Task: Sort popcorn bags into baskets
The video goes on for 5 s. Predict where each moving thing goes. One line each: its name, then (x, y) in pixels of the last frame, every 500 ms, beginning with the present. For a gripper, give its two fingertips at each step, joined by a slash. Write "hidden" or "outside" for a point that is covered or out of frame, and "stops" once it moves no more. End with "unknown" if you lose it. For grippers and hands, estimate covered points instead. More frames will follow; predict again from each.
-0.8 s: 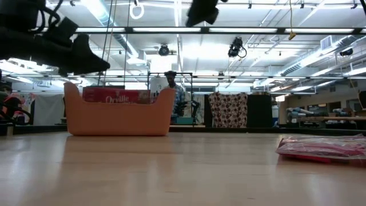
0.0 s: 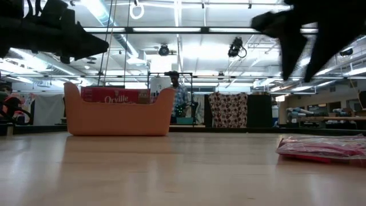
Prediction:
red plastic-wrapped popcorn bag: (328, 149) (328, 149) (329, 149) (326, 146) (279, 111) (198, 55) (157, 49) (141, 77) (131, 100) stops
robot's left gripper: (107, 48)/(110, 45) (106, 47)/(108, 41) (106, 47)/(108, 41) (106, 47)/(108, 41) (106, 48)/(108, 43) (108, 42)/(108, 36) (93, 29)/(93, 23) (85, 22)/(83, 14) (86, 25)/(84, 19) (83, 19)/(79, 13) (87, 24)/(85, 23)
robot's right gripper: (304, 84)/(285, 82) outside/(360, 108) outside/(362, 127) outside/(364, 151) (332, 122)/(331, 121) (218, 44)/(218, 44) (175, 46)/(175, 46) (147, 74)/(147, 74) (147, 83)/(149, 82) (185, 60)/(187, 60) (223, 49)/(224, 52)

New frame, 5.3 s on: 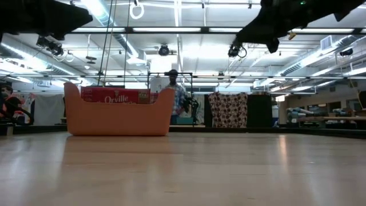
robot's left gripper: (91, 17)/(89, 13) (112, 38)/(108, 32) (105, 32)/(101, 25) (97, 27)/(94, 21) (96, 23)/(92, 18) (98, 32)/(94, 25) stops
robot's right gripper: (235, 37)/(236, 40) (251, 38)/(251, 42) (270, 43)/(269, 48) (277, 48)/(276, 52) (281, 55)/(279, 59) stops

